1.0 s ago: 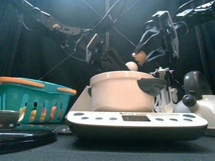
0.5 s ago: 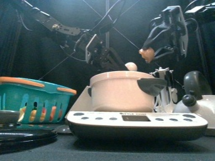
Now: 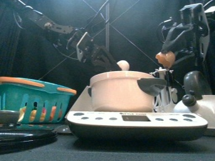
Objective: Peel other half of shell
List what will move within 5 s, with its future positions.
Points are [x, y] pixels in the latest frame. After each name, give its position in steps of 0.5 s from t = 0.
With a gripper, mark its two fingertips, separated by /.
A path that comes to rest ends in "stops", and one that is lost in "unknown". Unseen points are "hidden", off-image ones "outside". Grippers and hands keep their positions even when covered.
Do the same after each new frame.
brown eggshell half: [166, 59] [193, 44] hidden hidden hidden hidden hidden hidden hidden hidden hidden
left gripper: [121, 70]/[118, 76] [120, 70]/[116, 76] [119, 71]/[116, 77] [118, 72]/[115, 78] [118, 72]/[114, 78] [118, 72]/[114, 78] [118, 71]/[115, 77] stops
right gripper: [163, 52]/[172, 65] [193, 34]/[203, 49] outside outside outside [195, 97]/[205, 94] [166, 83]/[173, 83] [138, 69]/[141, 73] [125, 63]/[128, 69] [123, 65]/[127, 69] [121, 66]/[127, 69]

